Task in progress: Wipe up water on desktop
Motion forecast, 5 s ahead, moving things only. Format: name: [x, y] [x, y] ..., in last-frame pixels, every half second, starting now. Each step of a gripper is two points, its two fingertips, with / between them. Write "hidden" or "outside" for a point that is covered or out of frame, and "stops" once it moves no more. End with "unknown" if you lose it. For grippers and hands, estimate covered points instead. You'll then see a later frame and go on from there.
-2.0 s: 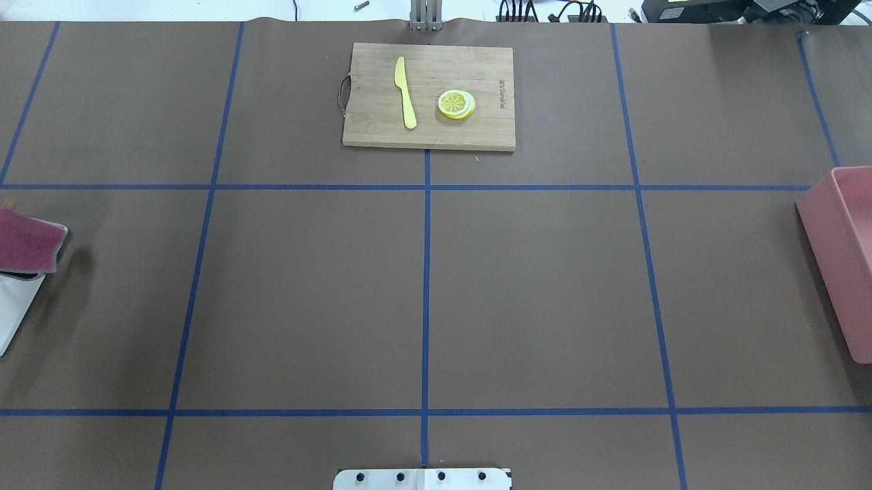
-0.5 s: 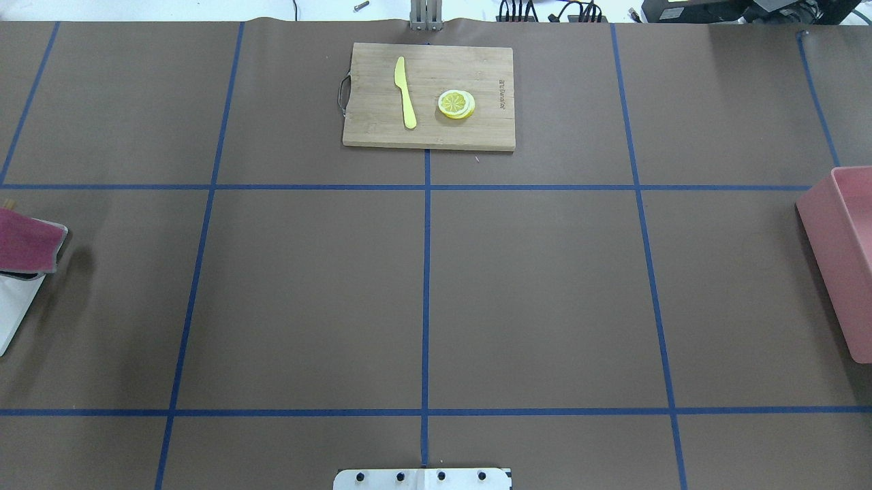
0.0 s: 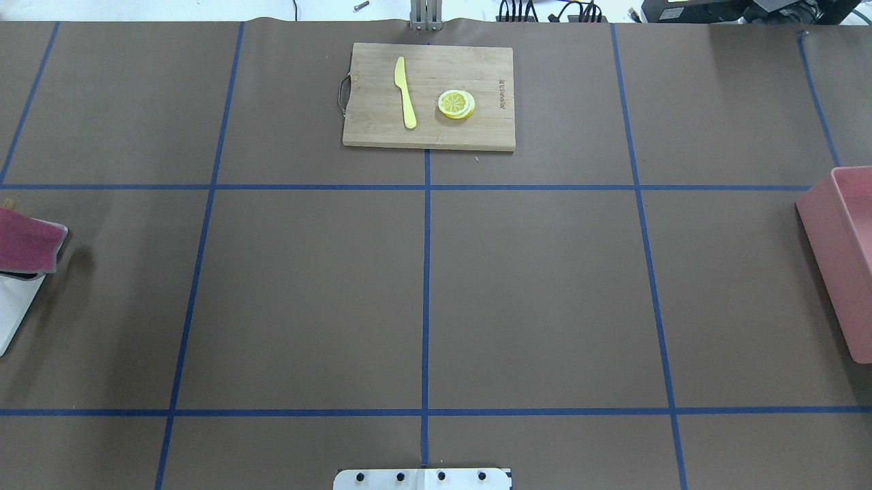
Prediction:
pink cloth: [27, 244] [27, 244] [27, 244] [27, 244] [27, 244] [27, 244] [27, 242] [24, 242] [11, 220] [38, 144] [111, 107]

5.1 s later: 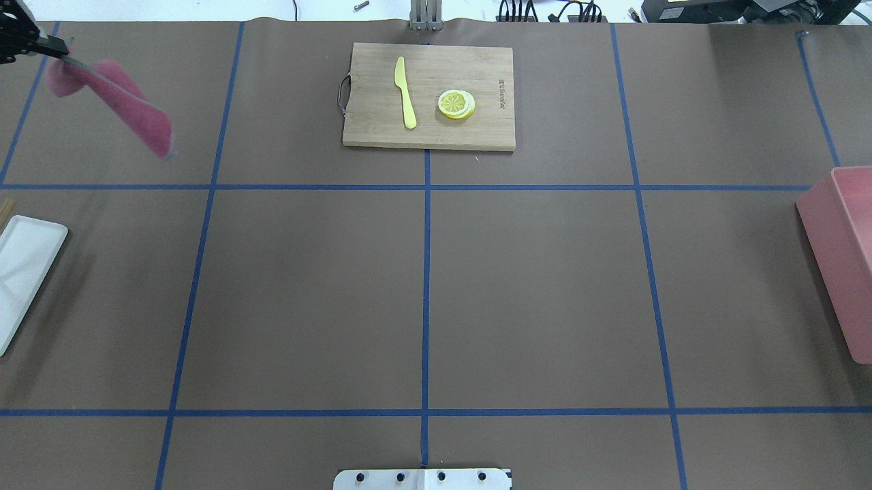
pink cloth: [120, 105] [279, 113] [355, 130] [421, 148] [457, 158] [457, 158] [458, 159] [449, 193] [473, 183] [530, 159] [587, 170]
left gripper: [67, 49]/[64, 56] [249, 69]/[246, 76] [333, 90]/[330, 97] [407, 111]/[405, 119] [451, 122]/[447, 131] [455, 123]/[451, 131] [454, 127]/[450, 135] [408, 130]/[395, 146] [315, 89]/[272, 122] [176, 83]/[155, 96] outside
right gripper: outside [729, 128]/[770, 105] [628, 158]/[671, 132] [518, 190]/[562, 162] [460, 206]/[501, 182] [467, 202]/[498, 189] [482, 195]/[491, 188] [495, 195]/[502, 187] [511, 173]/[516, 166] [557, 145]/[561, 138] [608, 152]/[612, 145]

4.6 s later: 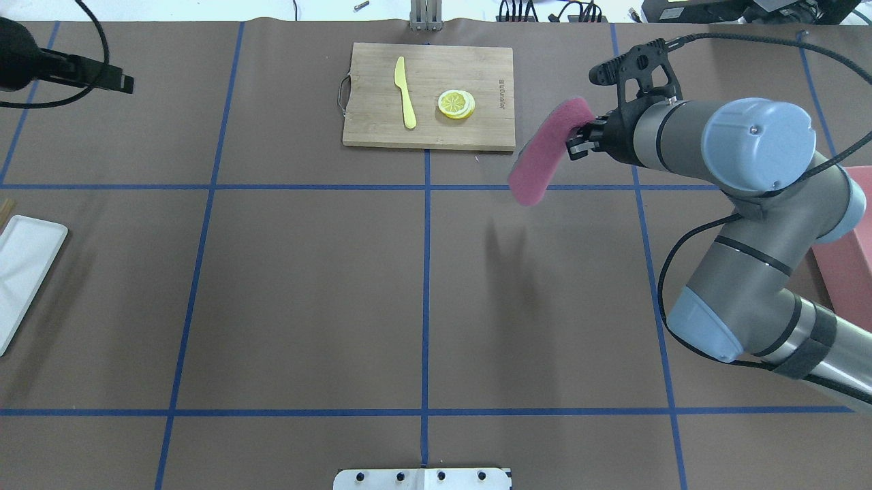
pink cloth: [548, 151] [603, 178] [626, 204] [604, 222] hidden hidden hidden [599, 207] [610, 205] [593, 209] [527, 222]
right gripper: [572, 136]/[576, 129] [623, 158]/[627, 151] [640, 179]/[644, 172] [583, 199]/[587, 193] [484, 220]/[489, 215] [422, 233]/[428, 229] [498, 219]/[502, 215] [600, 201]/[603, 195] [650, 191]/[651, 184] [606, 190]/[608, 183] [508, 201]/[511, 195]

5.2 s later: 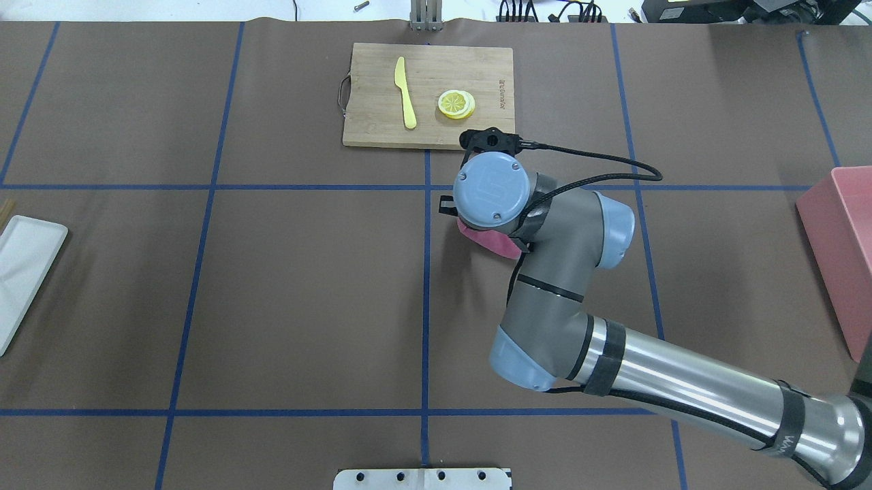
pink cloth: [490, 229] hidden hidden [563, 176] [686, 125] [815, 122] hidden hidden hidden hidden hidden
right gripper: [470, 210]/[473, 203] [398, 220]/[403, 214] [478, 184]/[483, 179] [573, 143]/[579, 139] [725, 87]/[723, 78] outside outside outside outside outside outside

